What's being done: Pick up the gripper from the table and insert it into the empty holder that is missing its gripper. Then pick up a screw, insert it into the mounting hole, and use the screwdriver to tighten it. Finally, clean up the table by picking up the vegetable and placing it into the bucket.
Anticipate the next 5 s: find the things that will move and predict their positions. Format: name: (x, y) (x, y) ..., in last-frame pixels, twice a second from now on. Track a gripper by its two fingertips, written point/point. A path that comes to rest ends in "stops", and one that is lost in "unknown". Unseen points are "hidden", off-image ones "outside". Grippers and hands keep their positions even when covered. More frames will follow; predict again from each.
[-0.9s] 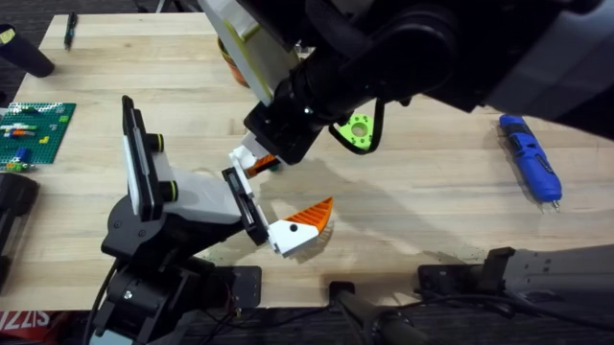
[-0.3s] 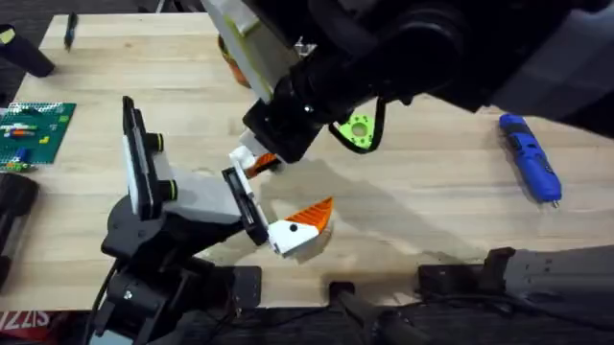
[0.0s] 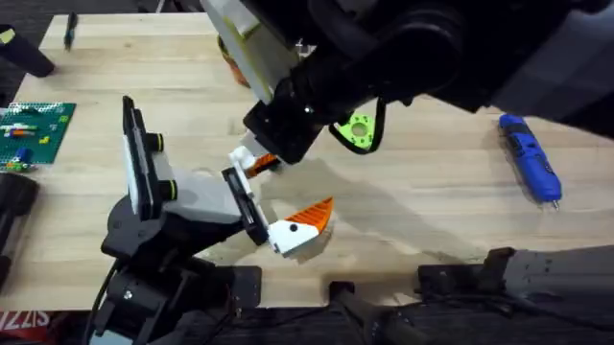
right gripper: (259, 153)/(272, 165) (254, 161)/(266, 170) (255, 159)/(268, 169) (255, 160)/(266, 169) (254, 161)/(266, 170) (254, 162)/(266, 171) (255, 163)/(266, 171) (254, 163)/(266, 171) (250, 161)/(261, 170) stops

